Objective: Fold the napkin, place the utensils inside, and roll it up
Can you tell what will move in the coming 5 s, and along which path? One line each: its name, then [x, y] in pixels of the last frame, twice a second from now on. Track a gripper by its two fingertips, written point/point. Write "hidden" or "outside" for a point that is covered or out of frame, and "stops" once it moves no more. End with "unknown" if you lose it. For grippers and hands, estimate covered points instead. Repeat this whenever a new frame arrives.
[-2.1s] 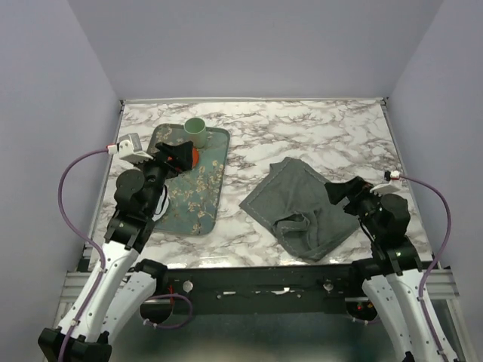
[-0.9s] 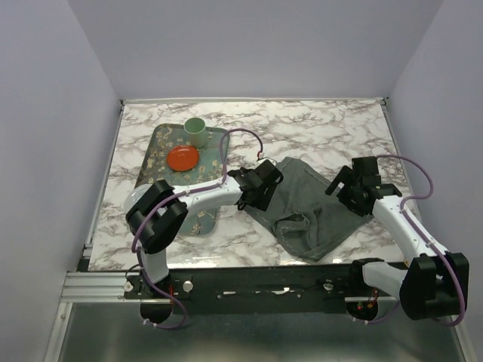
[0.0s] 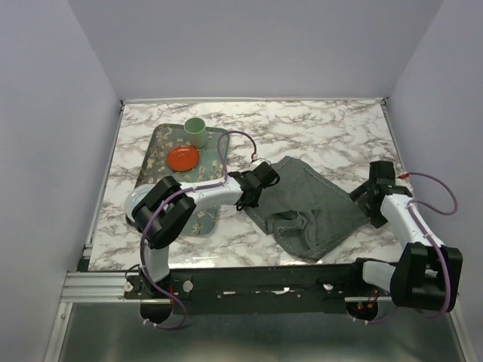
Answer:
dark grey cloth napkin: [303, 209] [303, 209] [301, 204] [308, 194] [312, 190] [311, 173] [312, 176] [311, 189] [313, 188] [313, 188] [321, 171]
robot's left gripper: [245, 200]/[249, 201] [246, 193]/[246, 193] [253, 195]/[253, 195] [243, 197]/[259, 201] [255, 199]/[255, 199] [235, 196]/[235, 196] [225, 215]/[225, 215] [236, 218]/[236, 218] [246, 201]/[246, 201] stops
robot's right gripper: [356, 201]/[372, 221] [357, 221]/[363, 229] [361, 203]/[361, 203] [358, 165]/[358, 165] [359, 163]/[359, 163] [378, 128]/[378, 128] [385, 124]/[385, 124] [371, 132]/[386, 141] [354, 194]/[364, 203] [358, 216]/[365, 225] [355, 218]/[362, 227]

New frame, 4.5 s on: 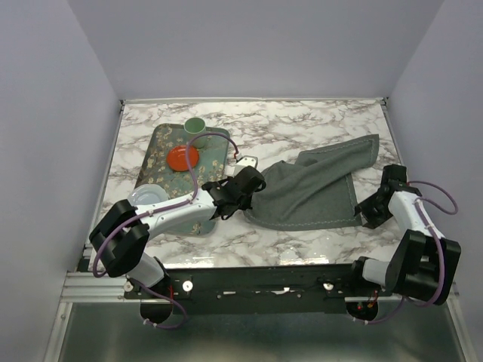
dark grey cloth napkin: [313, 188] [321, 171] [329, 155] [337, 139] [323, 170] [309, 201] [300, 184] [300, 173] stops
robot's left gripper: [245, 200]/[245, 200] [245, 199]/[245, 199] [244, 189]/[244, 189] [250, 113]/[250, 113] [207, 100]/[207, 100] [251, 115]/[251, 115] [254, 126]/[254, 126] [253, 100]/[272, 97] [288, 126]/[297, 127] [269, 177]/[275, 178] [271, 175]/[276, 176]
robot's right gripper: [358, 216]/[365, 225] [355, 218]/[362, 227] [364, 204]/[364, 204] [442, 122]/[442, 122] outside [407, 145]/[407, 145] [376, 149]/[376, 149] [374, 112]/[384, 122] [339, 152]/[349, 159] [306, 203]/[310, 204] [330, 222]/[331, 222]

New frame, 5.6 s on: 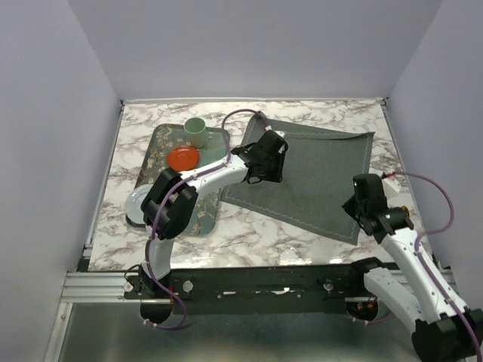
robot's left gripper: [275, 178]/[281, 179] [275, 202]/[281, 203] [281, 213]/[291, 217] [259, 137]/[276, 134] [255, 139]/[269, 135] [262, 132]/[262, 132] [267, 112]/[268, 112] [257, 103]/[262, 99] [263, 105]/[273, 100] [264, 149]/[278, 149] [179, 143]/[198, 138]
robot's right gripper: [348, 204]/[352, 207] [322, 161]/[336, 167] [312, 141]/[326, 148] [304, 158]/[317, 165] [301, 165]/[312, 172] [301, 168]/[311, 175] [301, 160]/[312, 167] [330, 128]/[340, 139] [330, 129]/[340, 140] [302, 180]/[317, 185] [242, 209]/[248, 206]

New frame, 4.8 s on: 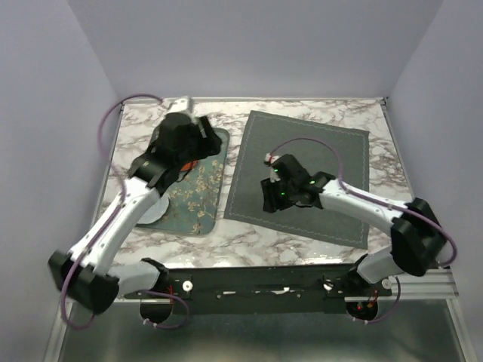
dark grey cloth napkin: [301, 178] [301, 178] [301, 178] [301, 178] [301, 178] [305, 177] [312, 176] [321, 172] [325, 168] [327, 166] [328, 165]
robot's left gripper: [206, 145]/[223, 141] [179, 154]/[197, 149] [179, 154]/[196, 149] [177, 154]/[194, 149] [175, 155]/[197, 148] [174, 154]/[195, 147] [179, 157]/[200, 150] [197, 161]/[218, 157] [212, 156]/[232, 153] stops
robot's right gripper: [265, 208]/[275, 204] [225, 209]/[229, 206] [226, 210]/[229, 208] [223, 217]/[232, 211] [225, 216]/[232, 211] [234, 210]/[234, 210] [280, 178]/[280, 178] [329, 157]/[329, 157] [344, 142]/[344, 142] [352, 138]/[352, 138] [360, 132]/[360, 132]

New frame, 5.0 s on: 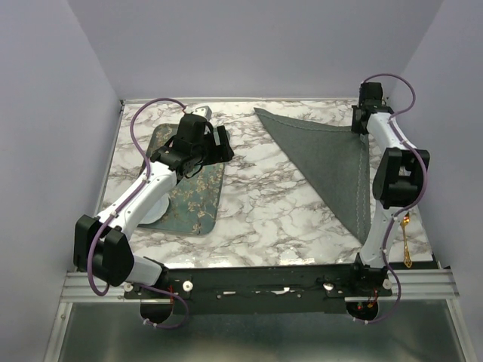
robot's left gripper: [213, 156]/[233, 153] [213, 156]/[233, 153] [213, 155]/[234, 152] [213, 155]/[234, 152] [214, 155]/[234, 153] [221, 156]/[239, 153] [277, 129]/[278, 129] [281, 117]/[281, 117] [268, 115]/[268, 115] [259, 115]/[259, 115] [274, 100]/[284, 95]
robot's right gripper: [360, 132]/[360, 132] [360, 129]/[360, 129] [361, 126]/[361, 126] [362, 128]/[362, 128] [363, 129]/[366, 129] [360, 120]/[379, 124] [330, 160]/[341, 167] [311, 174]/[320, 179] [307, 166]/[316, 170] [315, 167]/[325, 172] [363, 182]/[375, 194]

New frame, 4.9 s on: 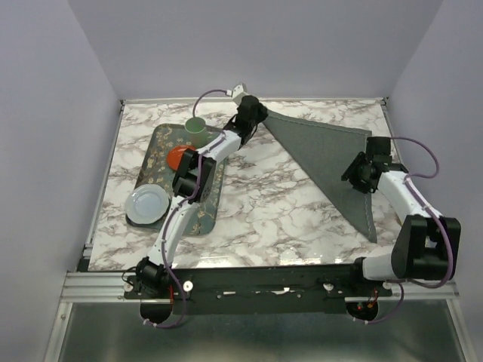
gold spoon: [405, 235] hidden [405, 235] [402, 234] [390, 227] [381, 219] [380, 220] [376, 216] [370, 185] [354, 160] [321, 157]
robot's left gripper: [264, 108]/[264, 108] [299, 118]/[312, 115] [288, 153]/[301, 153] [288, 153]/[300, 153] [285, 150]/[296, 149] [284, 148]/[294, 147] [281, 147]/[292, 145] [270, 144]/[283, 141] [268, 143]/[282, 140] [261, 138]/[275, 135] [253, 134]/[265, 129]
robot's right gripper: [344, 179]/[355, 187] [389, 198]/[401, 222] [396, 211]/[409, 233] [390, 208]/[406, 229] [389, 207]/[397, 219] [376, 200]/[387, 212] [376, 210]/[386, 221] [383, 216]/[383, 216] [395, 198]/[395, 198] [351, 147]/[351, 147] [316, 155]/[316, 155]

